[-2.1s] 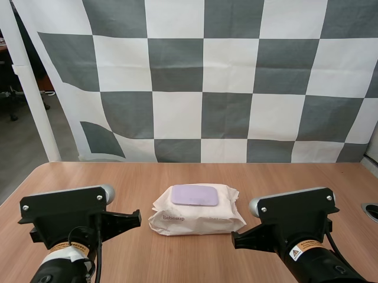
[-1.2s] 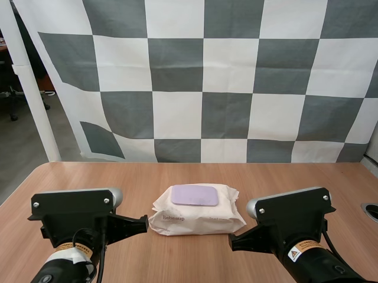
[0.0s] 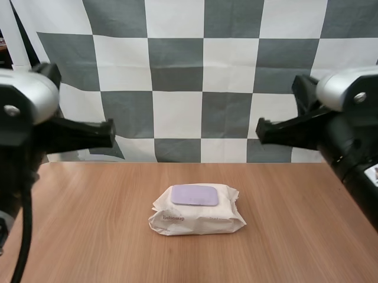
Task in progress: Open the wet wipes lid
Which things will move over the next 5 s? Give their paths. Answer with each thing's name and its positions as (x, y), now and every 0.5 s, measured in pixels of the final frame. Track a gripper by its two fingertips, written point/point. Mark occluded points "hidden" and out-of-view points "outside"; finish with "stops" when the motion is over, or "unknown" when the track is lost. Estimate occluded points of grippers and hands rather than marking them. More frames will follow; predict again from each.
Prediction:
robot's left gripper: (57, 82)/(57, 82) (29, 40)/(29, 40) (82, 104)/(82, 104) (105, 140)/(111, 141) (86, 137)/(122, 152) (115, 173)/(143, 193) (136, 193)/(158, 215) (148, 203)/(168, 222) (163, 203)/(179, 224) (167, 198)/(183, 218) (169, 219)/(185, 237)
robot's right gripper: (298, 87)/(298, 87) (313, 58)/(313, 58) (279, 87)/(279, 87) (260, 128)/(261, 128) (275, 141)/(304, 129) (261, 138)/(294, 120) (257, 138)/(288, 118) (257, 139)/(288, 119) (243, 145)/(272, 126) (238, 151)/(267, 132) (228, 156)/(256, 137)

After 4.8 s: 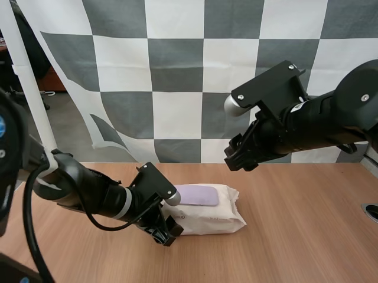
wet wipes pack: (197, 210) (206, 210) (207, 211) (208, 212) (209, 213) (210, 215) (210, 215) (209, 213) (209, 212) (208, 213) (204, 211)
purple wipes lid: (194, 195) (201, 195) (201, 195) (202, 195) (203, 196) (203, 197) (204, 196) (203, 194) (203, 193) (201, 194) (198, 186)
robot's left gripper: (165, 211)/(181, 231) (176, 220)/(189, 234) (184, 226)/(185, 227) (186, 227)/(187, 228) (188, 228)/(189, 229) stops
robot's right gripper: (229, 154)/(257, 136) (224, 161)/(252, 141) (219, 196)/(238, 169) (214, 210)/(224, 181) (216, 210)/(222, 183) (210, 212)/(214, 184) (215, 208)/(218, 180) (213, 202)/(214, 188) (216, 201)/(217, 193) (217, 200)/(217, 197) (212, 184)/(212, 184)

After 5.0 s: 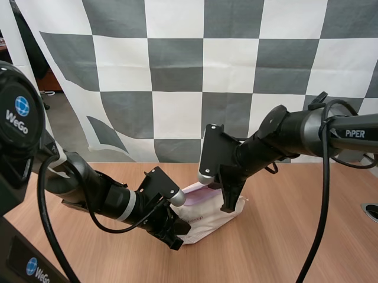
purple wipes lid: (198, 186) (195, 180) (189, 176) (189, 181) (191, 188) (194, 184) (197, 180) stops
robot's left gripper: (187, 231)/(188, 231) (189, 231)/(189, 232) (189, 232)/(189, 233) (190, 234)/(190, 234) (189, 234)/(190, 235) (188, 236)/(189, 237) (177, 216)/(189, 238) (175, 191)/(186, 218) (176, 167)/(187, 186) (156, 124)/(156, 124) (84, 95)/(84, 95)
robot's right gripper: (212, 184)/(212, 184) (208, 169)/(208, 169) (197, 174)/(197, 174) (193, 175)/(193, 175) (193, 185)/(193, 185) (197, 148)/(197, 148) (233, 128)/(233, 128) (247, 85)/(247, 85) (269, 64)/(269, 64) (319, 19)/(319, 19) (295, 68)/(295, 68)

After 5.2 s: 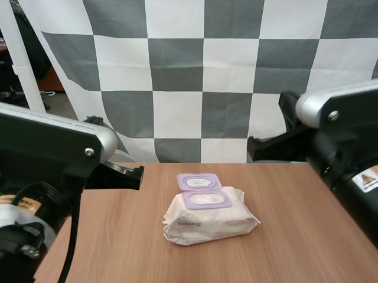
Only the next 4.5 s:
robot's left gripper: (98, 126)/(98, 126) (121, 179)/(121, 180) (129, 197)/(129, 197) (124, 202)/(124, 202) (116, 203)/(117, 203) (115, 202)/(115, 202) stops
robot's right gripper: (285, 100)/(285, 100) (275, 162)/(275, 162) (271, 180)/(271, 180) (270, 203)/(270, 203) (268, 211)/(268, 211) stops

